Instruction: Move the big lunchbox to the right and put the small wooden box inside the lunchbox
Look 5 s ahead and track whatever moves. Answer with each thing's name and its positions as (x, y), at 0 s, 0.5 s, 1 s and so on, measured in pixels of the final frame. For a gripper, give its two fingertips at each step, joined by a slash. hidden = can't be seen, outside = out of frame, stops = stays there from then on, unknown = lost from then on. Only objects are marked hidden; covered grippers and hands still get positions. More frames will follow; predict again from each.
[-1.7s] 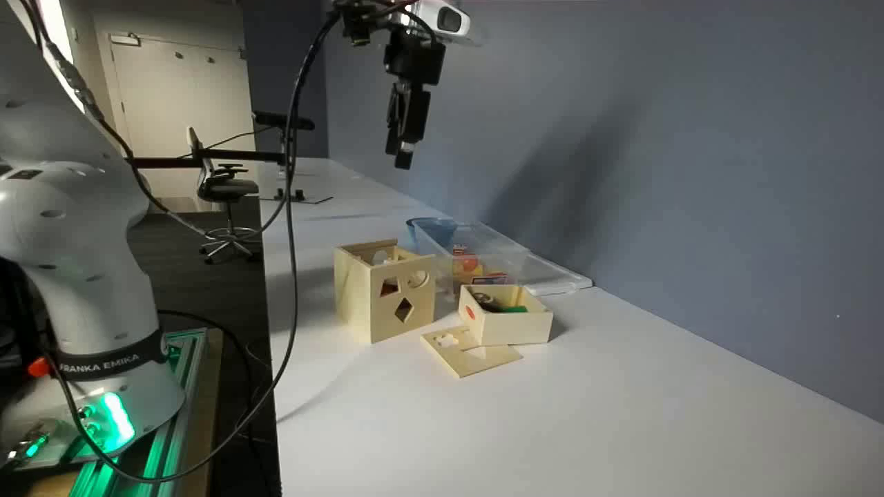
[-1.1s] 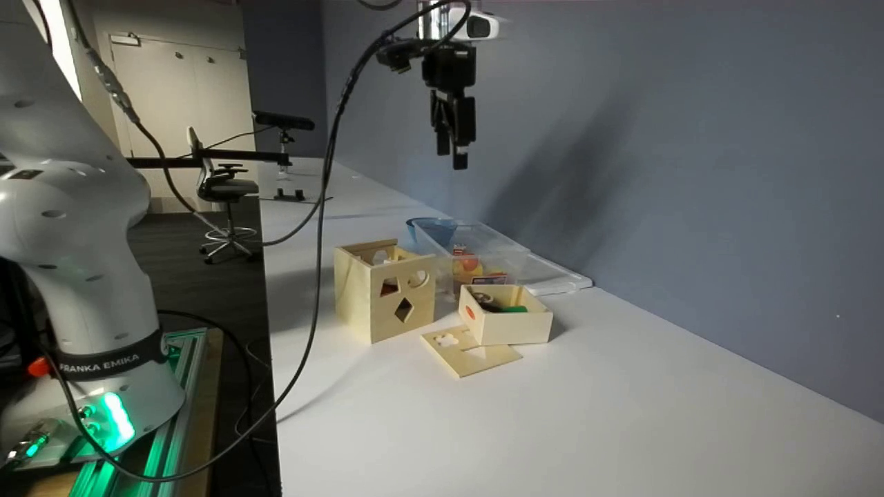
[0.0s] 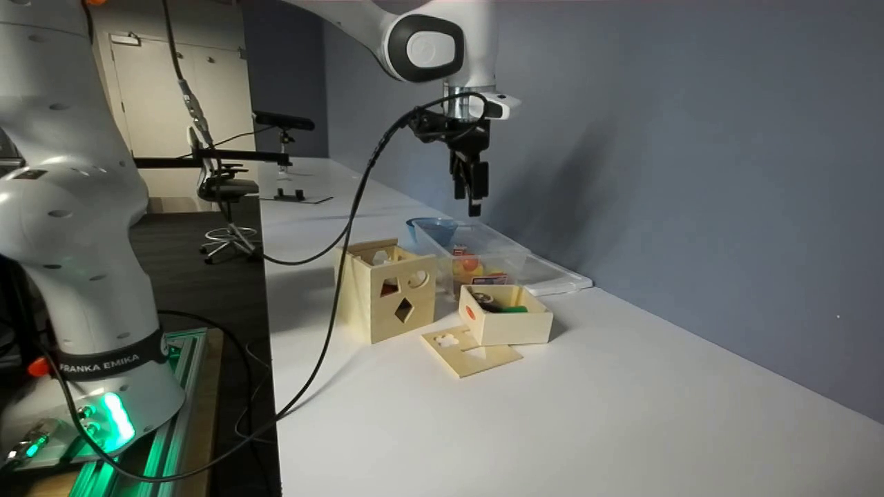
clear plastic lunchbox: (471, 260) (471, 260) (471, 260) (471, 259) (485, 250) (518, 238) (537, 232) (544, 237) (596, 260) (627, 288) (636, 308)
gripper: (474, 216)/(461, 200) (480, 258)/(473, 241) (486, 273)/(482, 259) (488, 273)/(487, 268) (482, 257)/(482, 255) (517, 231)/(517, 229) (543, 233)/(542, 230) (561, 239)/(559, 236) (620, 262)/(617, 259) (667, 295)/(663, 292) (672, 340)/(662, 328)

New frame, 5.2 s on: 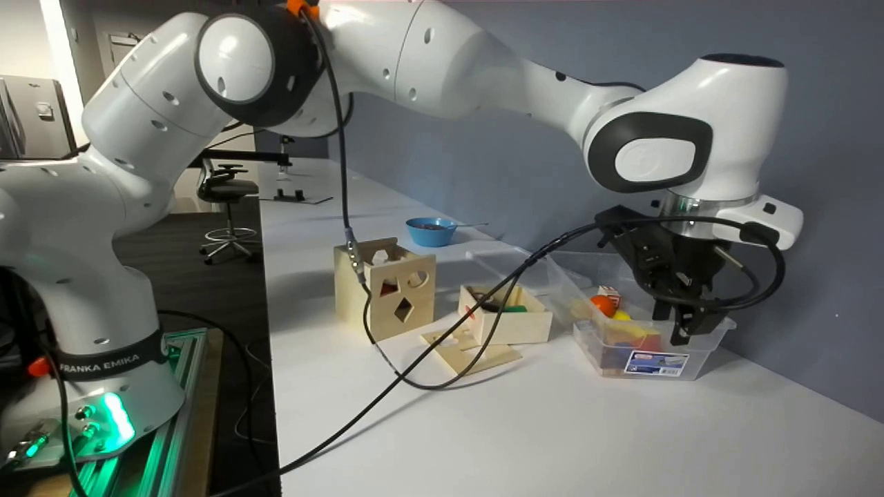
gripper: (677, 344)/(661, 322) (715, 268)/(676, 236) (641, 200)/(605, 181) (618, 195)/(582, 178) (586, 191)/(552, 175) (524, 209)/(503, 191) (504, 258)/(490, 236) (497, 255)/(482, 237) (492, 267)/(478, 255) (495, 287)/(482, 274) (501, 302)/(493, 293)

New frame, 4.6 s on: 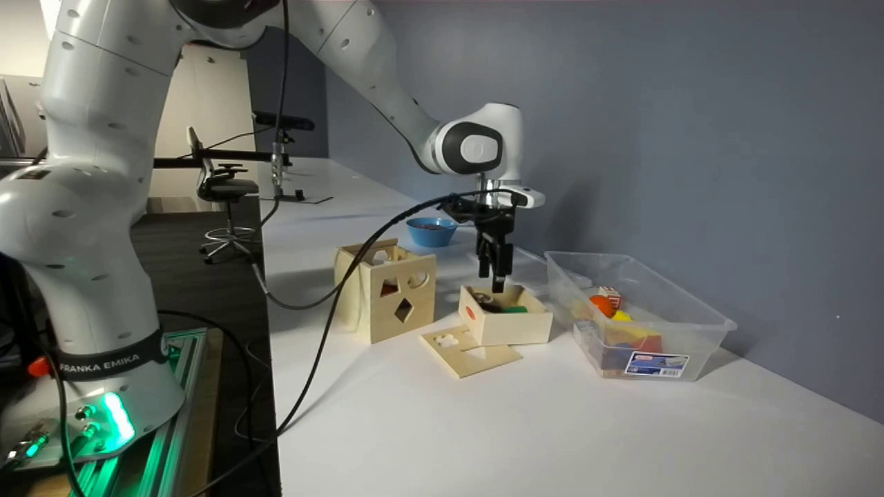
small wooden box: (506, 313) (508, 311) (511, 309) (532, 296) (565, 276) (598, 255) (613, 257) (624, 264) (632, 273) (626, 289) (623, 300)
gripper: (497, 291)/(485, 278) (501, 302)/(494, 294) (507, 286)/(506, 285) (507, 270)/(506, 269) (526, 233)/(525, 233) (576, 224)/(574, 223) (615, 221)/(614, 221) (621, 228)/(620, 227) (620, 244)/(619, 243) (616, 259)/(614, 259) (611, 275)/(605, 271)

